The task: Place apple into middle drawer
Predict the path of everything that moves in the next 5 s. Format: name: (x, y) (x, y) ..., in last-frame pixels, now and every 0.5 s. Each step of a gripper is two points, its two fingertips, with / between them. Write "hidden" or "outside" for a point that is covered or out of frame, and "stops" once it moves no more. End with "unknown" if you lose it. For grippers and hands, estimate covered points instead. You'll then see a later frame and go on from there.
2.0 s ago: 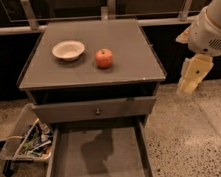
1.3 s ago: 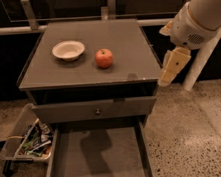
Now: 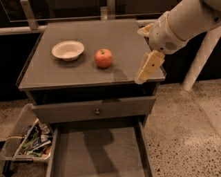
robot gripper with yellow fingers: (138, 83)/(137, 32) (125, 80)/(125, 33) (112, 78)/(113, 34) (101, 77)/(103, 36) (98, 77)/(100, 40) (97, 76)/(99, 41) (98, 76)/(102, 43) (99, 76)/(102, 46) (98, 70)/(98, 54) stops

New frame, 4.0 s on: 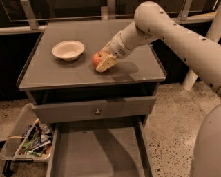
red apple: (101, 61) (101, 61) (100, 61) (99, 60) (104, 62) (113, 65) (123, 75) (131, 90) (129, 103) (126, 113) (123, 123)
robot gripper with yellow fingers: (98, 70)/(98, 54) (98, 70)/(98, 54) (97, 70)/(97, 54) (97, 70)/(96, 53) (102, 73)/(101, 54) (111, 77)/(110, 56) (120, 88)/(120, 65) (127, 104)/(128, 79) (124, 116)/(127, 92) (121, 125)/(124, 102) (117, 134)/(122, 113)

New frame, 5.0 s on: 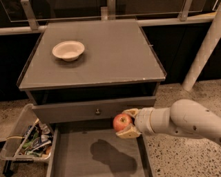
red apple: (123, 123) (126, 127) (129, 129) (128, 131) (122, 133) (116, 136) (110, 139) (106, 141) stops
robot gripper with yellow fingers: (117, 134)/(122, 113) (121, 138)/(125, 118) (123, 139)/(128, 120) (123, 140)/(127, 122) (116, 142)/(121, 125) (111, 145)/(116, 128) (105, 148)/(111, 131) (101, 150)/(107, 134) (101, 150)/(107, 135) (101, 152)/(108, 134) (100, 155)/(111, 132)

